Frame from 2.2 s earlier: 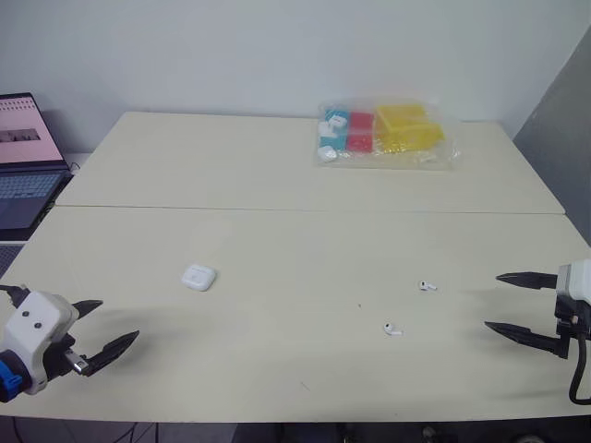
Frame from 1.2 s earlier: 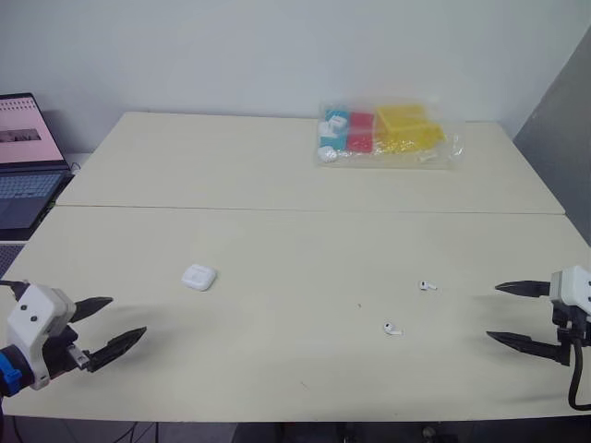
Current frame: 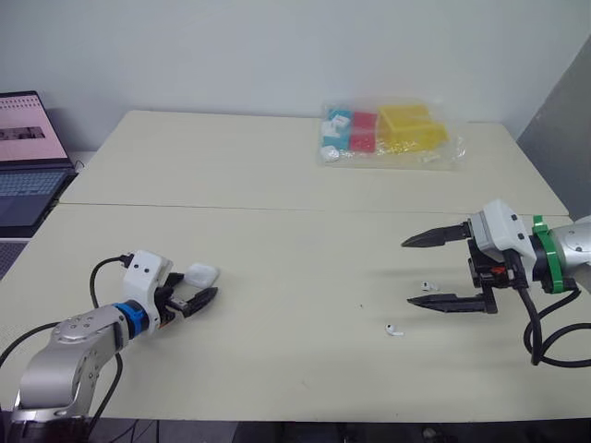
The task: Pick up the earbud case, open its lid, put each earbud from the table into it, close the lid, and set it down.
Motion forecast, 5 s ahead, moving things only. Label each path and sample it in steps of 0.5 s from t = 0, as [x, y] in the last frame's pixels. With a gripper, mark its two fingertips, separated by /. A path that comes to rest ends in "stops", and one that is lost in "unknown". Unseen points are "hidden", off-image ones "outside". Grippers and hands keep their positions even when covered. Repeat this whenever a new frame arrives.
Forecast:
white earbud case: [199, 277] [199, 276] [203, 276] [226, 275] [271, 270] [316, 264] [343, 260] [343, 257] [363, 262] [369, 276] [365, 280]
left gripper: [186, 275]/[218, 288] [185, 268]/[215, 280] [192, 268]/[220, 283] [217, 265]/[242, 287] [266, 256]/[283, 285] [314, 247]/[323, 284] [343, 239]/[348, 284] [343, 233]/[351, 286] [314, 257]/[322, 303] [332, 265]/[343, 308] [345, 266]/[355, 302]
right gripper: [401, 245]/[406, 300] [396, 250]/[405, 306] [390, 241]/[397, 297] [379, 239]/[383, 288] [363, 252]/[364, 285] [346, 266]/[345, 282] [336, 273]/[334, 279] [337, 271]/[334, 276] [359, 269]/[357, 279] [370, 269]/[367, 287] [369, 270]/[366, 290]

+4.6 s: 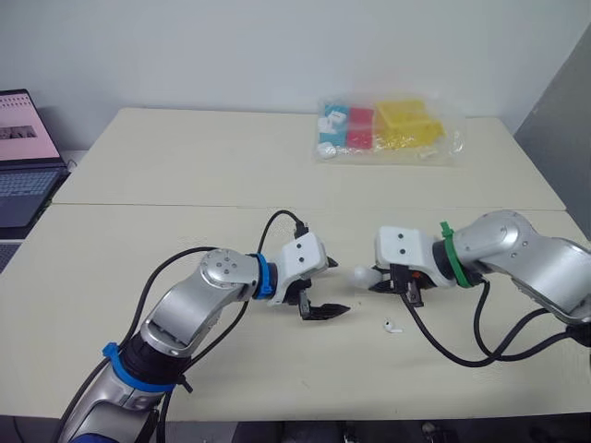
white earbud case: [368, 279] [364, 280] [360, 281] [358, 276] [356, 270] [355, 263] [355, 265] [355, 267] [355, 268] stops
left gripper: [339, 265]/[351, 308] [346, 266]/[356, 300] [353, 267]/[360, 291] [353, 264]/[360, 285] [351, 260]/[359, 278] [349, 257]/[357, 271] [350, 258]/[358, 273] [351, 260]/[358, 275] [352, 261]/[359, 276] [352, 261]/[359, 276] [352, 267]/[360, 282]
right gripper: [371, 269]/[368, 289] [369, 270]/[365, 291] [366, 271]/[363, 292] [374, 263]/[373, 291] [385, 254]/[385, 289] [395, 244]/[398, 287] [377, 231]/[378, 274] [359, 218]/[359, 261] [359, 229]/[359, 272] [359, 232]/[360, 275] [359, 226]/[358, 269]

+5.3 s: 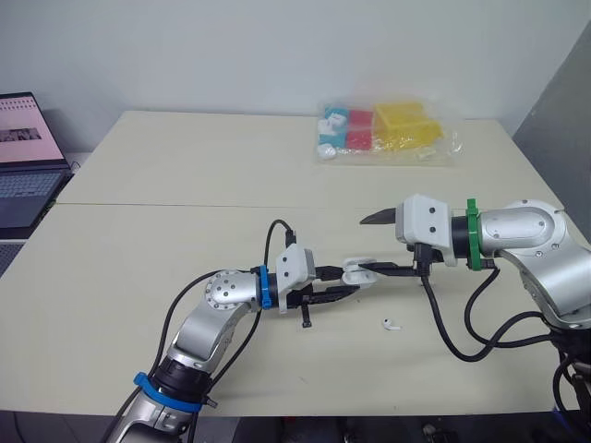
white earbud case: [359, 274] [338, 256] [335, 260] [334, 263] [334, 266] [334, 269] [334, 270] [331, 275] [333, 277] [336, 266] [340, 255]
white earbud: [426, 281] [426, 281] [426, 281] [434, 292] [445, 306] [456, 319] [461, 323] [461, 323] [461, 323] [427, 294] [392, 265]
left gripper: [352, 271]/[360, 287] [332, 257]/[340, 270] [328, 261]/[337, 273] [328, 264]/[337, 276] [328, 267]/[338, 279] [329, 270]/[338, 282] [329, 272]/[337, 284] [326, 277]/[334, 289] [329, 279]/[337, 291] [332, 268]/[341, 279] [335, 257]/[345, 268]
right gripper: [359, 222]/[357, 265] [420, 250]/[415, 289] [422, 254]/[418, 286] [429, 272]/[427, 297] [439, 293]/[438, 311] [448, 314]/[450, 325] [447, 302]/[454, 331] [454, 296]/[459, 331] [455, 305]/[460, 337] [420, 280]/[422, 305] [385, 256]/[384, 272]

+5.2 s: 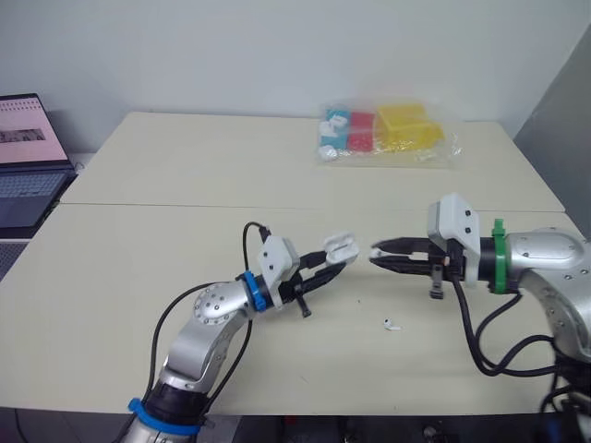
white earbud case: [341, 250] [343, 236] [344, 230] [343, 230] [332, 238] [326, 245] [325, 248] [326, 250] [327, 251] [329, 253] [331, 262]
white earbud: [379, 253] [360, 227] [352, 222] [352, 229] [342, 238] [336, 244] [336, 248] [336, 250] [337, 252] [339, 254] [342, 263]
white earbud: [391, 325] [391, 325] [391, 325] [391, 325] [391, 325] [391, 325] [393, 325] [414, 328] [449, 332] [484, 337] [484, 337]
left gripper: [336, 253]/[346, 263] [338, 239]/[349, 249] [339, 234]/[350, 244] [337, 234]/[349, 245] [328, 242]/[338, 252] [322, 247]/[333, 258] [321, 251]/[332, 261] [321, 253]/[332, 263] [323, 255]/[333, 265] [324, 257]/[334, 267] [327, 265]/[337, 276]
right gripper: [371, 246]/[369, 259] [355, 219]/[350, 230] [350, 213]/[344, 224] [358, 216]/[342, 239] [390, 247]/[375, 277] [399, 280]/[389, 305] [388, 307]/[384, 324] [402, 318]/[403, 336] [433, 316]/[437, 342] [464, 315]/[472, 349] [477, 313]/[484, 352]

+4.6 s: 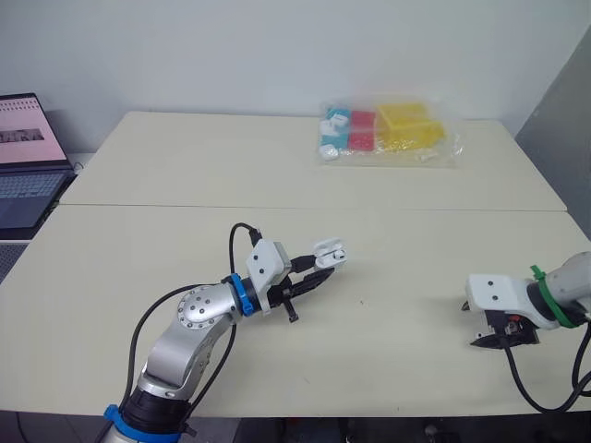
white earbud case: [330, 255] [332, 262] [333, 263] [334, 261] [334, 259] [344, 239] [346, 232] stops
white earbud: [484, 337] [484, 337] [481, 335] [470, 325] [458, 316] [380, 250] [344, 222] [342, 227] [340, 232] stops
left gripper: [325, 258]/[335, 269] [327, 265]/[337, 276] [328, 266]/[338, 277] [329, 264]/[339, 275] [330, 263]/[340, 273] [339, 244]/[350, 253] [342, 237]/[353, 247] stops
right gripper: [461, 309]/[469, 344] [477, 315]/[484, 353] [475, 320]/[480, 353] [462, 315]/[466, 339] [449, 309]/[452, 324] [378, 242]/[373, 255] [341, 215]/[334, 226] [341, 220]/[333, 230] [339, 225]/[332, 235] [347, 222]/[337, 239] [365, 215]/[348, 243]

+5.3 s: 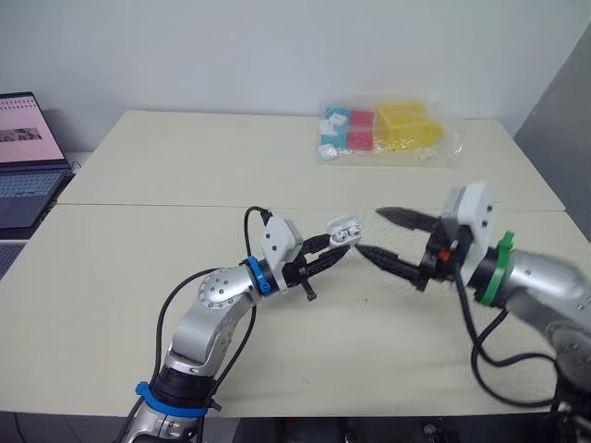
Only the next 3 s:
white earbud case: [344, 232] [355, 252] [357, 259] [356, 266] [347, 273] [333, 280] [338, 281]
white earbud: [353, 232] [365, 252] hidden hidden hidden hidden hidden
white earbud: [340, 236] [350, 256] hidden hidden hidden hidden hidden
left gripper: [339, 236]/[350, 246] [348, 253]/[358, 266] [351, 257]/[361, 271] [351, 261]/[359, 275] [338, 269]/[349, 282] [317, 278]/[333, 292] [269, 272]/[282, 311]
right gripper: [375, 210]/[355, 246] [368, 209]/[368, 214] [357, 236]/[357, 241] [357, 248]/[357, 252] [367, 265]/[366, 269] [380, 287]/[380, 291] [405, 257]/[399, 299]

